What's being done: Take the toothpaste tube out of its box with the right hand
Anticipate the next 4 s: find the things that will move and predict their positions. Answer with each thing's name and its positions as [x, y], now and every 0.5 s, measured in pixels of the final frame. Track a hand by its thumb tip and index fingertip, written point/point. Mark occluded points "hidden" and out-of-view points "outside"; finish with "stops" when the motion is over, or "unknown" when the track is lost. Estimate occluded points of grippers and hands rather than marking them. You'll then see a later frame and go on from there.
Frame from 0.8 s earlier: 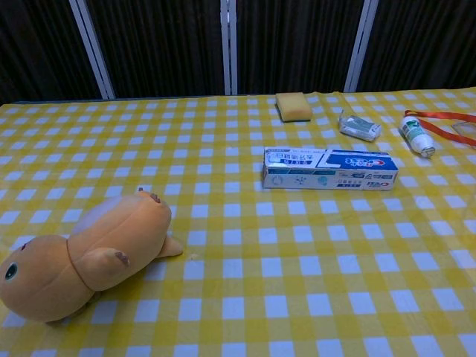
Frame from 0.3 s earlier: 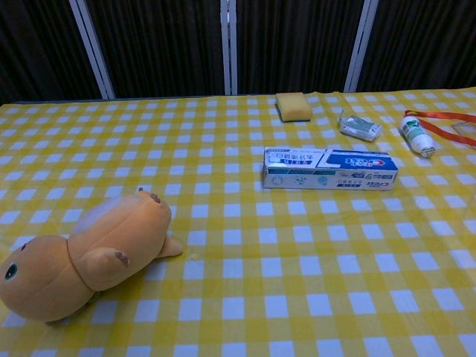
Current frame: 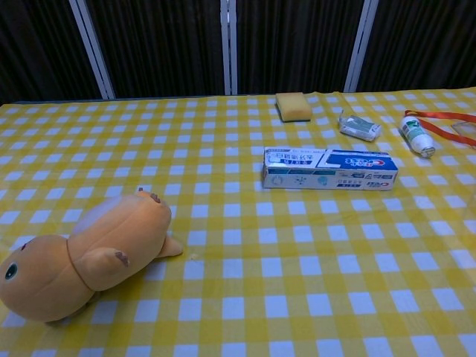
blue and white toothpaste box: [329, 169] [329, 169] [329, 169] [328, 144] [354, 72] [385, 34] [415, 10] [412, 109] [356, 186]
right robot hand: outside [394, 161]/[358, 103] [364, 184]/[336, 140] [353, 160]/[329, 123] [385, 81]/[342, 38] outside outside [452, 125]/[420, 77] [439, 191]/[385, 120]

